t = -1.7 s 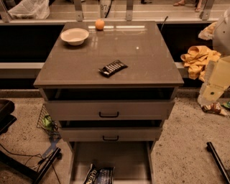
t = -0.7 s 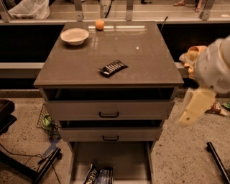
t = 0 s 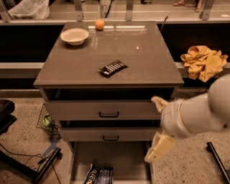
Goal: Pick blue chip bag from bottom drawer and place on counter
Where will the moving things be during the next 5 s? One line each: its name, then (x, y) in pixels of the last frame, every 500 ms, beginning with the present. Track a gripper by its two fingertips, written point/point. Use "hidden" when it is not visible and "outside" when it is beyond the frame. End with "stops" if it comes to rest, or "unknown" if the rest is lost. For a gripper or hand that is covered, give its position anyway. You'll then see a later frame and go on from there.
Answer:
robot gripper with yellow fingers: (152, 99)/(147, 160) (140, 112)/(133, 166) (139, 111)/(128, 161) (136, 117)/(124, 166) (128, 134)/(119, 176) (119, 151)/(114, 183) (114, 155)/(107, 183) (105, 157)/(100, 183) (96, 159)/(92, 183) (93, 154)/(89, 183) (94, 156)/(91, 183)

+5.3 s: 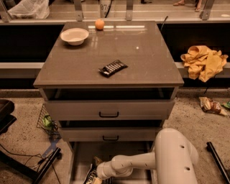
blue chip bag: (99, 178) (99, 178) (98, 178) (98, 177) (98, 177) (100, 175) (108, 170) (118, 163) (125, 157) (131, 150) (142, 139)
robot gripper with yellow fingers: (95, 157)/(93, 183) (94, 163)/(92, 183) (92, 168)/(90, 179) (92, 169)/(90, 177) (91, 168)/(90, 176) (94, 165)/(93, 173) (104, 160)/(103, 167) (113, 151)/(112, 158) (120, 142)/(119, 150) (126, 134)/(124, 142) (138, 122)/(135, 129)

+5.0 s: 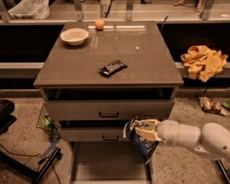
blue chip bag: (142, 139) (153, 115) (156, 100) (159, 81) (166, 49) (167, 30) (152, 14) (149, 13) (134, 9) (128, 7) (132, 10)
robot gripper with yellow fingers: (138, 122)/(135, 129) (150, 97)/(146, 105) (153, 81)/(148, 89) (156, 61)/(151, 68) (162, 29)/(158, 34) (162, 12)/(158, 16) (147, 0)/(143, 0) (144, 0)/(140, 0) (131, 0)/(128, 0) (125, 0)/(121, 0) (129, 0)/(124, 0)

